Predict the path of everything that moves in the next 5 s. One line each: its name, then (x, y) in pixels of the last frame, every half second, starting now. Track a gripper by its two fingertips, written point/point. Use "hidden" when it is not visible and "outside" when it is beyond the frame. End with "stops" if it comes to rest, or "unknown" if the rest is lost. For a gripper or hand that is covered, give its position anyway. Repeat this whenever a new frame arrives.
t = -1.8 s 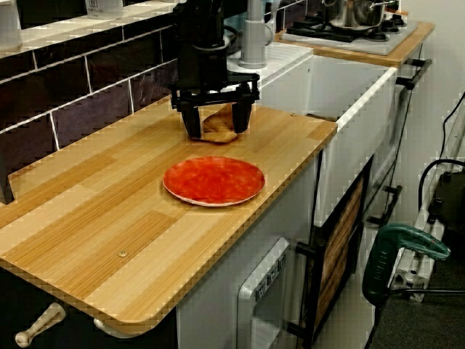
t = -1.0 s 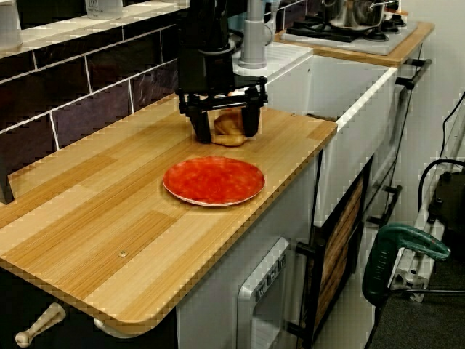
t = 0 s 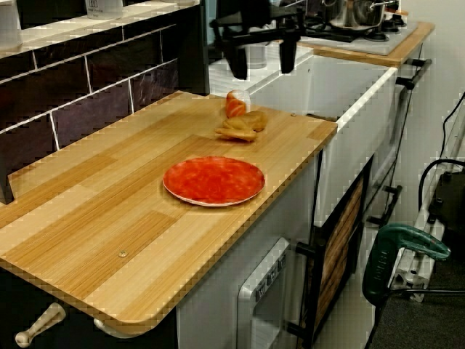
toy chicken wing: (241, 126) (241, 126) (241, 126) (241, 126) (241, 126) (239, 125) (237, 125) (225, 124) (207, 132) (192, 149) (177, 167)
black robot gripper: (241, 79)/(286, 72) (232, 88)/(272, 85) (224, 98)/(258, 98) (222, 104)/(255, 105) (224, 111)/(257, 112) (223, 121)/(255, 124) (221, 131)/(253, 136) (212, 139)/(239, 140) (197, 149)/(221, 148) (181, 168)/(207, 168) (165, 187)/(194, 188)

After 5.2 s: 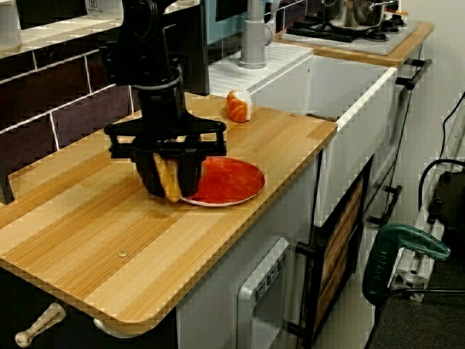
toy chicken wing: (171, 174) (184, 161) (197, 148) (208, 152) (220, 156) (232, 160) stops
red plate: (214, 180) (224, 176) (235, 172) stops
black robot gripper: (159, 195)/(188, 196) (171, 181)/(200, 181) (182, 167)/(211, 166) (189, 167)/(225, 166) (196, 167)/(239, 165) (203, 167)/(253, 165) (216, 149)/(265, 146) (230, 128)/(276, 123) (243, 106)/(288, 99) (244, 92)/(285, 84) (234, 97)/(272, 90)

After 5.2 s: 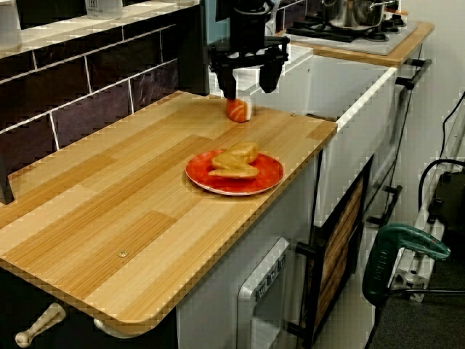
toy salmon sushi: (239, 106) (241, 105) (243, 105) (246, 104) (245, 107) (242, 109) (229, 104) (226, 107) (228, 115) (229, 117) (232, 118)
black robot gripper: (230, 99)/(267, 92) (231, 99)/(266, 94) (230, 104)/(265, 98) (228, 109)/(265, 102) (230, 113)/(263, 108) (230, 115)/(259, 111) (218, 109)/(247, 109) (214, 109)/(244, 113) (217, 115)/(246, 122) (218, 117)/(247, 126) (220, 118)/(249, 126)

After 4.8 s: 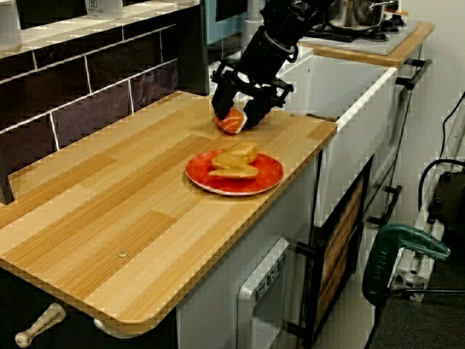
toy salmon sushi: (230, 119) (234, 118) (238, 118) (239, 118) (239, 118) (239, 118) (239, 118) (239, 118) (240, 119) (234, 84) (228, 49)
black robot gripper: (219, 119)/(248, 128) (220, 116)/(252, 124) (220, 114)/(256, 120) (218, 109)/(255, 111) (214, 101)/(251, 100) (216, 107)/(254, 106) (219, 113)/(257, 112) (222, 117)/(256, 116) (225, 121)/(254, 119) (217, 87)/(249, 83) (210, 53)/(245, 47)

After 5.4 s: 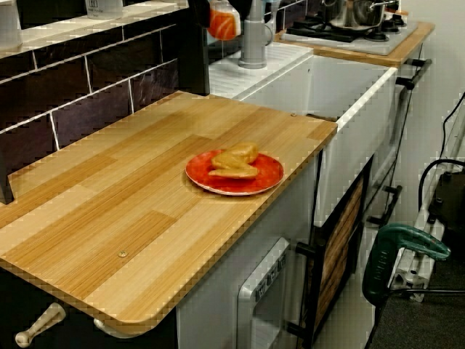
toy salmon sushi: (223, 22) hidden hidden hidden (214, 12) (209, 49) (204, 85) (197, 108) (189, 116) (191, 125) (192, 131)
black robot gripper: (205, 26)/(242, 19) outside outside outside (193, 12)/(235, 18) (190, 46)/(229, 56) (187, 80)/(224, 94) (181, 100)/(216, 117) (174, 108)/(208, 126) (177, 117)/(210, 134) (178, 123)/(209, 141)

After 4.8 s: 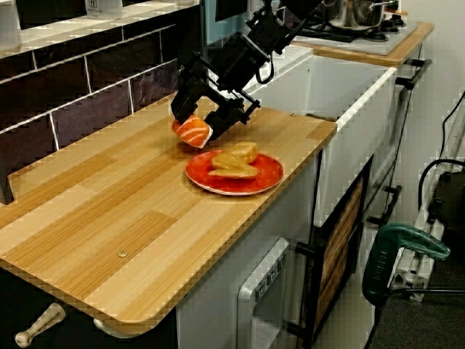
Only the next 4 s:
toy salmon sushi: (193, 130) (190, 133) (188, 136) (184, 138) (181, 140) (177, 142) stops
black robot gripper: (179, 121)/(211, 140) (177, 124)/(207, 142) (175, 127)/(204, 145) (173, 129)/(202, 147) (171, 129)/(202, 148) (170, 129)/(201, 149) (166, 127)/(199, 146) (157, 124)/(195, 138) (148, 121)/(190, 131)

